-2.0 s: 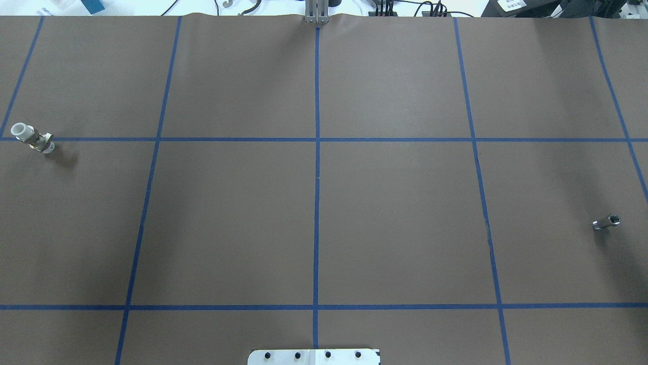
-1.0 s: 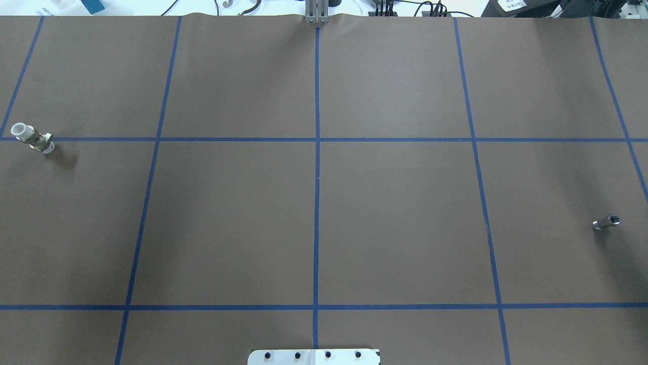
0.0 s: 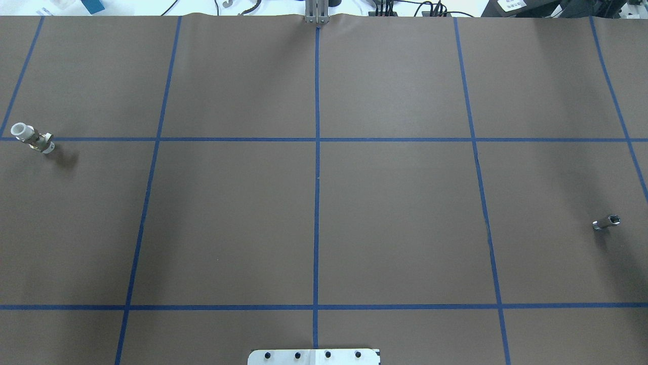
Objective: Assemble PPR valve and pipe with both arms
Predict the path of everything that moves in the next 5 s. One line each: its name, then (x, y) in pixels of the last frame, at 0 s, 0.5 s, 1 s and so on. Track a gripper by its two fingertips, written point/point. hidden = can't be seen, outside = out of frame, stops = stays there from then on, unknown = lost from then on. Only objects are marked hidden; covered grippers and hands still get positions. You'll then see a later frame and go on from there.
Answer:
white and brass PPR valve: (32, 138) (32, 138) (32, 138) (32, 138) (32, 138) (32, 138) (32, 138) (32, 138) (34, 136) (54, 115) (156, 127)
robot's left gripper: outside outside outside outside outside/(18, 136) outside/(30, 136) (7, 127)/(34, 134) (12, 127)/(34, 133) (18, 130)/(31, 133) (37, 109)/(51, 111) (140, 118)/(156, 115)

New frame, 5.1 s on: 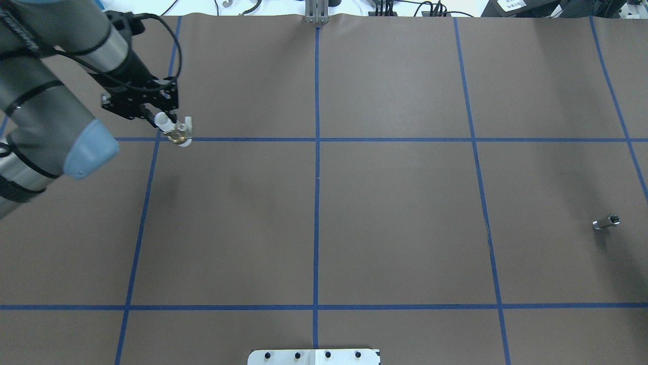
white and brass PPR valve: (174, 130) (221, 135) (269, 140) (316, 144) stops
robot's left gripper: (162, 125)/(178, 121) (262, 126)/(276, 118) (304, 138)/(316, 130) (313, 143)/(323, 134) (311, 146)/(321, 136) (312, 147)/(322, 137) (309, 149)/(326, 132) (282, 148)/(304, 129) (225, 157)/(251, 140) (217, 158)/(244, 142) (217, 157)/(243, 141)
robot's right gripper: outside outside outside outside outside outside outside outside (622, 194)/outside (617, 211)/outside (597, 210)/(631, 210)

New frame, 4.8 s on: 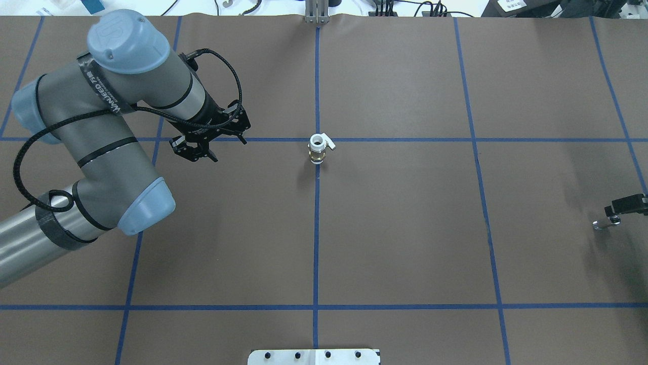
short metal pipe: (606, 222) (606, 222) (606, 222) (606, 222) (606, 222) (606, 222) (592, 209) (568, 189) (489, 164) (405, 138) (330, 116)
robot's left gripper: (217, 157)/(243, 141) (217, 157)/(243, 141) (216, 157)/(243, 141) (216, 157)/(243, 141) (216, 156)/(243, 140) (216, 156)/(243, 140) (216, 155)/(243, 139) (203, 153)/(229, 138) (128, 155)/(158, 148) (66, 149)/(108, 144) (45, 149)/(87, 147)
robot's right gripper: (605, 212)/(639, 211) (591, 211)/(624, 211) (590, 215)/(619, 215) (591, 217)/(618, 217) (593, 219)/(616, 219) (598, 220)/(609, 220) (596, 216)/(606, 216) (566, 187)/(577, 189) (487, 126)/(498, 130) (368, 110)/(381, 115) (323, 110)/(335, 115)

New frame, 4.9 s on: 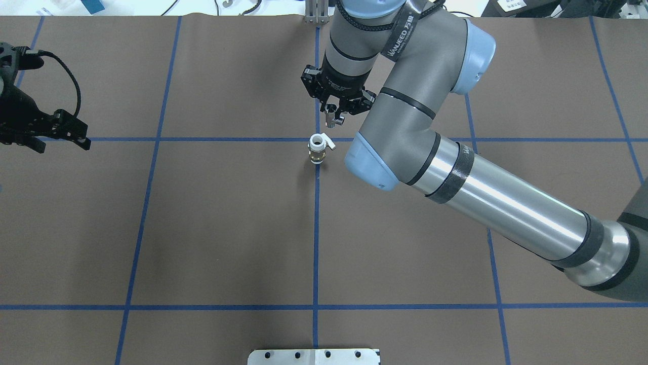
short metal pipe: (331, 116) (324, 122) (320, 126) (318, 129) (317, 132) stops
robot's right gripper: (324, 109)/(336, 114) (315, 117)/(327, 121) (313, 120)/(325, 124) (311, 123)/(323, 127) (309, 126)/(321, 130) stops

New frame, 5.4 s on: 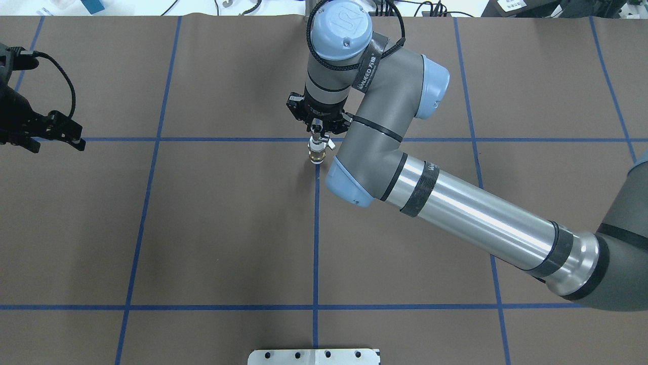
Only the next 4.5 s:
robot's left gripper: (41, 148)/(83, 147) (40, 148)/(82, 147) (40, 147)/(82, 145) (21, 132)/(64, 130) outside outside outside outside stops
robot's right gripper: (310, 129)/(321, 133) (308, 128)/(324, 134) (302, 125)/(328, 134) (324, 114)/(362, 129) (441, 114)/(480, 123) (564, 125)/(604, 125) (637, 134)/outside outside outside outside

